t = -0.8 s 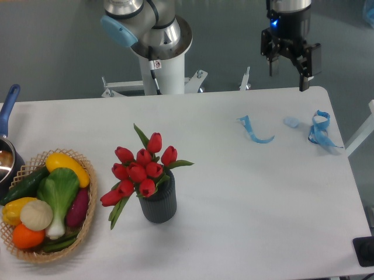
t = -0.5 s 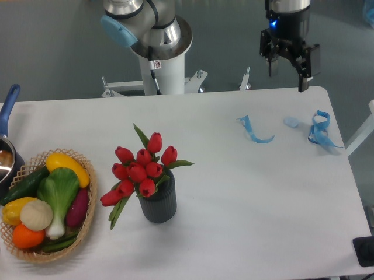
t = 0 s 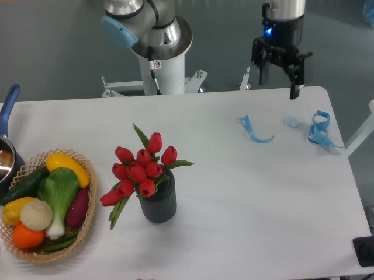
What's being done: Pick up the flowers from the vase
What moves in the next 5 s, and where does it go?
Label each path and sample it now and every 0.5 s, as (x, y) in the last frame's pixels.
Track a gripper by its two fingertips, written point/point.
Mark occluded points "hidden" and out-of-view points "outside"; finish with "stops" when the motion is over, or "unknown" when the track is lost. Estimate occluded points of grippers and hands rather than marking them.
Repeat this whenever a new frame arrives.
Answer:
red tulip bouquet: (142, 172) (139, 170) (136, 168) (131, 165) (127, 163) (127, 163) (127, 163) (127, 163) (125, 162) (123, 159) (126, 150)
dark ribbed vase: (157, 197) (155, 195) (153, 193) (149, 191) (147, 190) stops
gripper: (291, 99)/(262, 85) (268, 113)/(238, 100) (226, 140)/(196, 123) (218, 143)/(188, 124) (203, 146)/(174, 125) (172, 166)/(148, 142) (158, 175)/(136, 149) (142, 183)/(123, 155) (134, 180)/(121, 162) (132, 176)/(126, 168) (136, 169)/(128, 161)

